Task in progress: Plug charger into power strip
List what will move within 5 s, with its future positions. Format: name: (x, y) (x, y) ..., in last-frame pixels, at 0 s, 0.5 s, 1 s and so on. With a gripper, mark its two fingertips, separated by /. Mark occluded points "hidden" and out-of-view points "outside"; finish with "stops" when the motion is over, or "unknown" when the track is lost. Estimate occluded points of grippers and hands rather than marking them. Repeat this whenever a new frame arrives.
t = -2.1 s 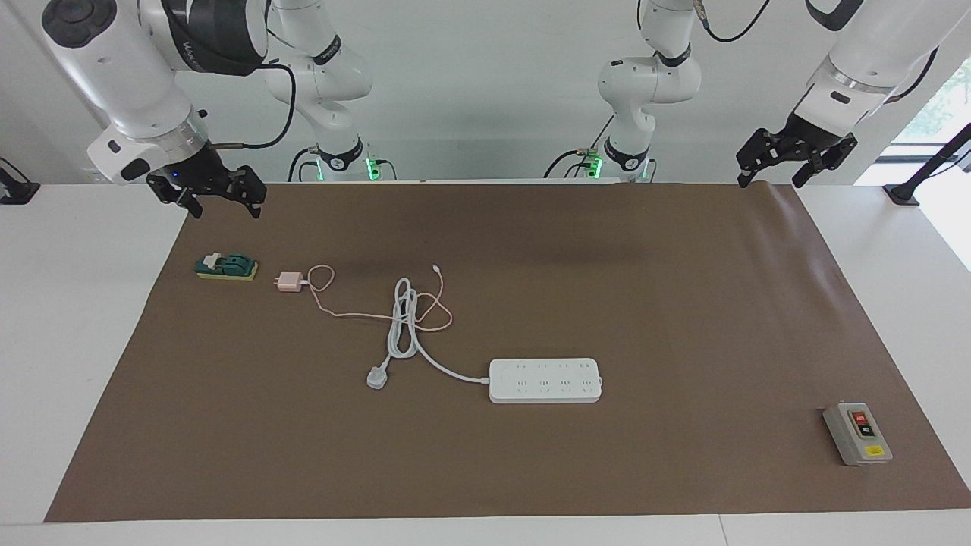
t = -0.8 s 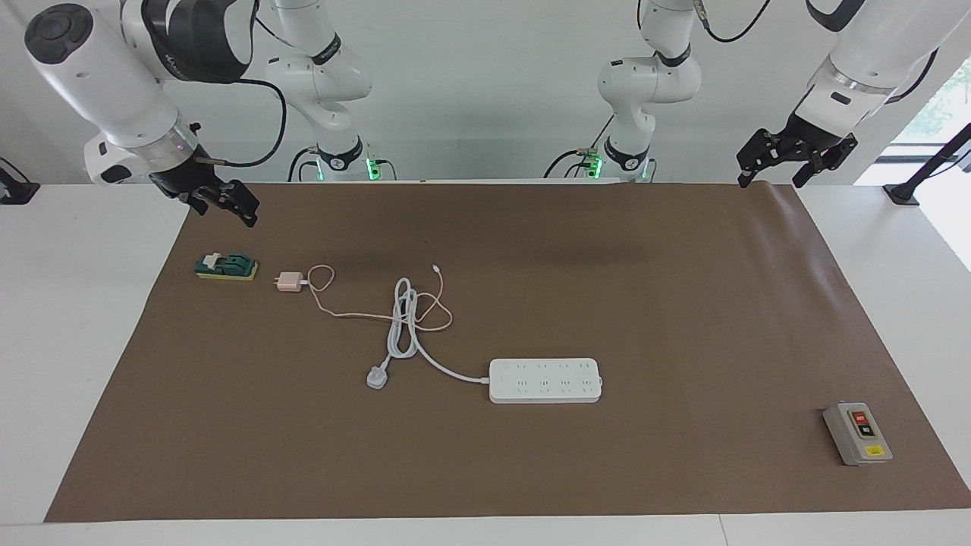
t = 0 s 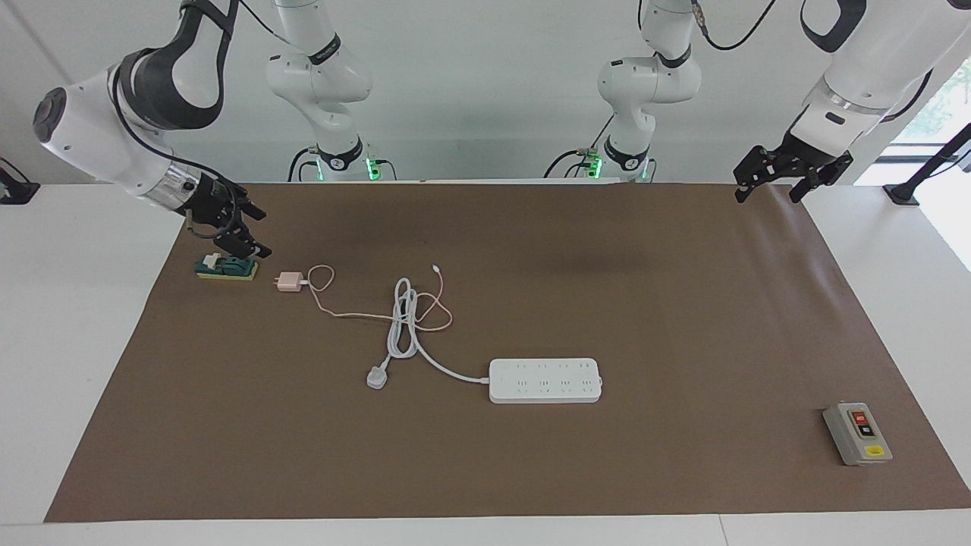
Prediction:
pink charger with cable: (290, 282) (290, 282) (290, 282) (290, 282) (290, 282) (290, 282) (290, 282) (295, 284) (309, 289) (341, 284) (396, 268)
robot's left gripper: (743, 196)/(793, 195) (742, 204)/(792, 203) (735, 207)/(787, 207) (731, 204)/(782, 205) (706, 204)/(752, 211) (680, 221)/(713, 234) (642, 229)/(663, 254) (623, 244)/(628, 277) (607, 247)/(602, 280) (567, 242)/(559, 271) (549, 249)/(542, 275)
robot's right gripper: (263, 218)/(268, 253) (278, 241)/(277, 277) (284, 250)/(280, 286) (286, 262)/(284, 297) (287, 265)/(285, 299) (289, 264)/(289, 298) (289, 266)/(288, 296) (288, 274)/(288, 292) (295, 284)/(294, 301) (341, 278)/(339, 297) (392, 261)/(391, 281)

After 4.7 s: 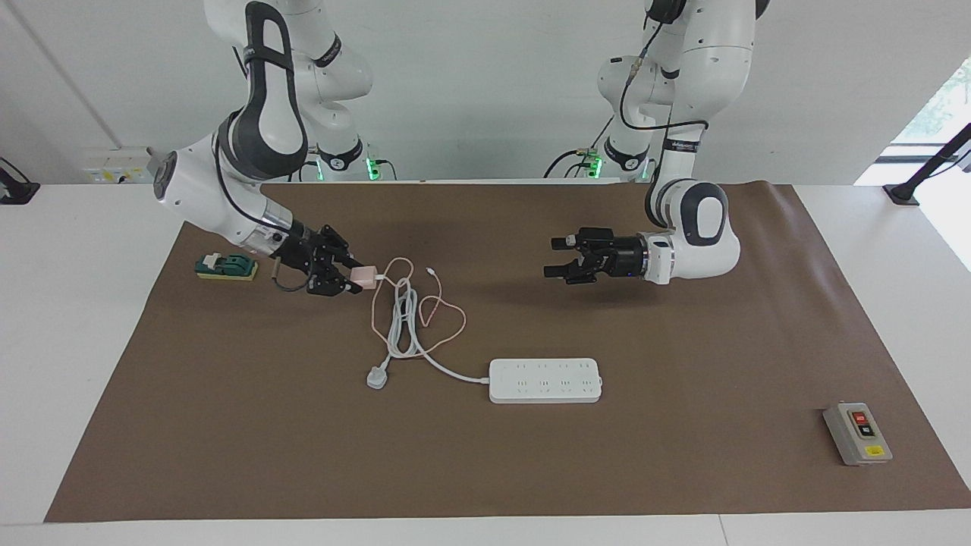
pink charger with cable: (363, 278) (425, 260) (462, 255) (494, 251) (503, 260) (514, 268) (521, 271) (522, 273) (523, 274) (527, 280) (546, 284)
robot's left gripper: (555, 246)/(547, 272) (548, 251)/(542, 276) (536, 252)/(530, 276) (532, 256)/(528, 281) (531, 257)/(529, 284) (531, 259)/(530, 287) (535, 261)/(534, 288) (532, 264)/(531, 286) (527, 271)/(527, 281) (530, 275)/(530, 284) (547, 282)/(548, 292)
robot's right gripper: (362, 271)/(361, 289) (424, 253)/(425, 272) (470, 244)/(471, 263) (490, 246)/(490, 264) (497, 255)/(498, 273) (508, 263)/(510, 281) (515, 266)/(518, 284) (516, 266)/(518, 285) (515, 268)/(517, 287) (514, 267)/(517, 290) (495, 266)/(498, 303)

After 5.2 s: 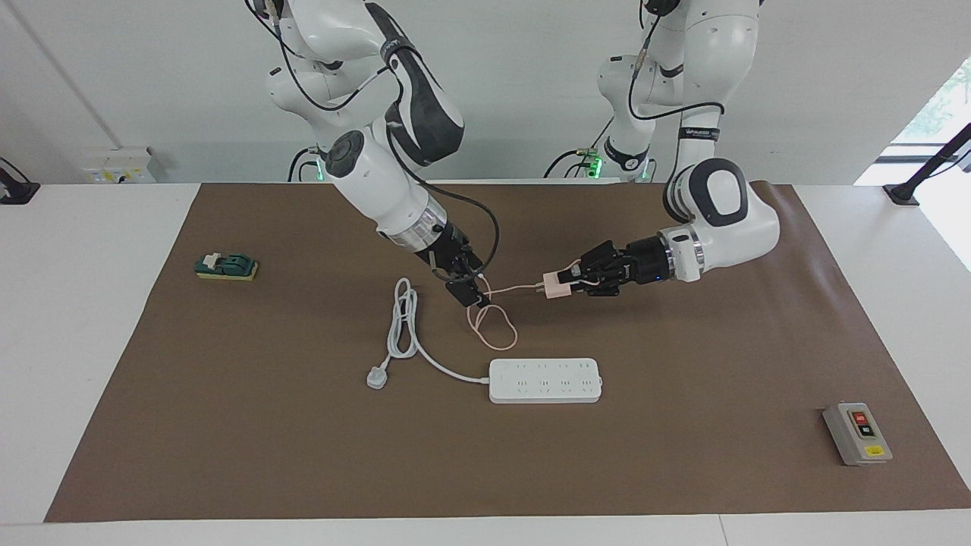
pink charger with cable: (557, 284) (619, 242) (692, 198) (737, 182) (740, 187) (713, 211) (671, 251) (626, 279) (599, 329) (590, 342) (585, 348)
robot's left gripper: (564, 278)/(566, 287) (624, 217)/(633, 224) (696, 179)/(711, 181) (738, 174)/(753, 173) (742, 182)/(755, 177) (736, 199)/(749, 193) (673, 250)/(680, 239) (630, 282)/(632, 268) (604, 335)/(601, 320) (596, 347)/(592, 333) (590, 352)/(587, 338)
robot's right gripper: (476, 268)/(483, 303) (392, 254)/(415, 282) (305, 228)/(344, 245) (261, 208)/(309, 215) (244, 204)/(294, 207) (231, 194)/(282, 196) (230, 197)/(280, 200) (234, 209)/(284, 211) stops

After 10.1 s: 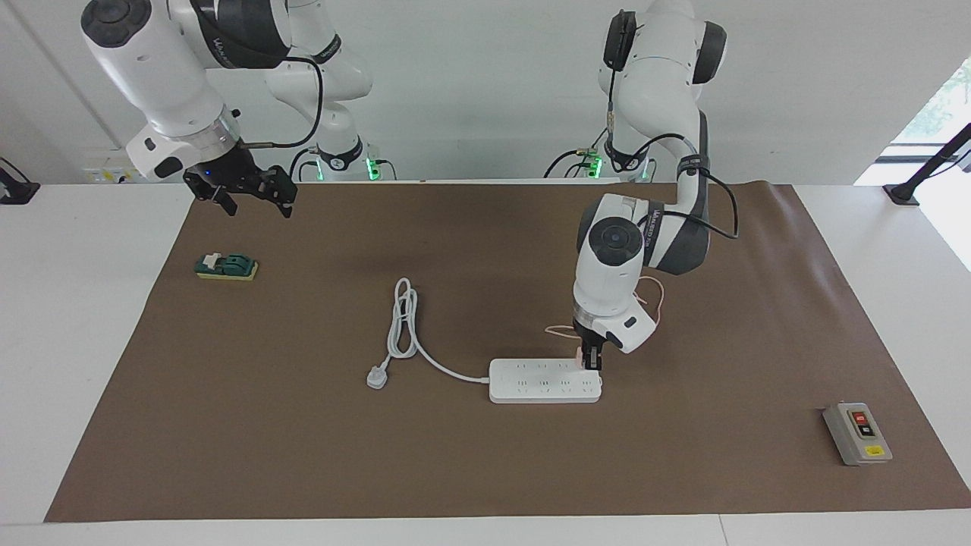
robot's left gripper: (589, 364)/(588, 350) (589, 365)/(589, 351) (588, 366)/(588, 352) (587, 365)/(586, 352) (587, 365)/(586, 352) (587, 366)/(586, 353) (587, 366)/(587, 353) (587, 366)/(587, 353) (587, 366)/(587, 353) (591, 365)/(592, 349) (608, 351)/(611, 310)

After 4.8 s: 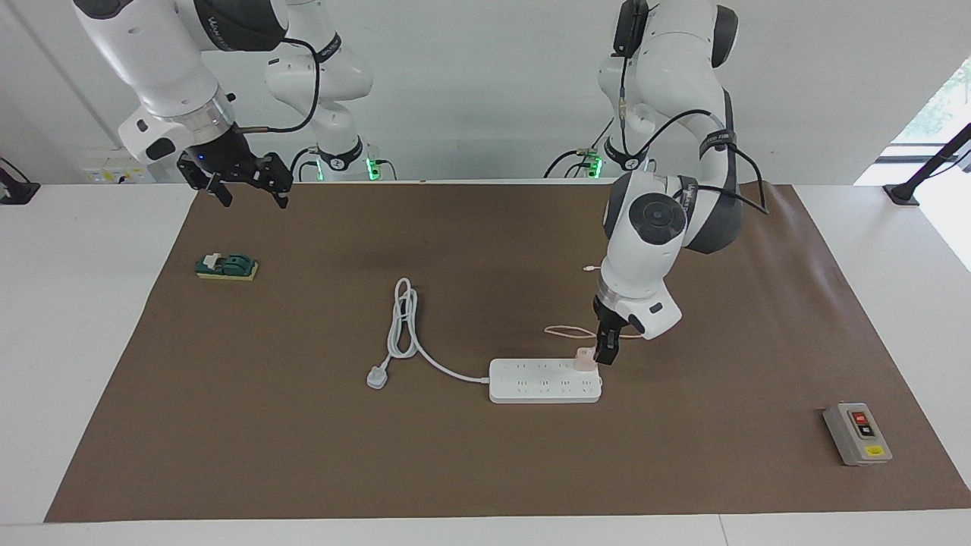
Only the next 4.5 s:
robot's left gripper: (601, 357)/(604, 322) (652, 328)/(653, 287) (763, 286)/(782, 253) (794, 238)/(830, 217) (764, 217)/(804, 199) (730, 229)/(771, 215) (728, 212)/(777, 209) (728, 208)/(778, 207) (722, 200)/(773, 202) (722, 200)/(773, 199)

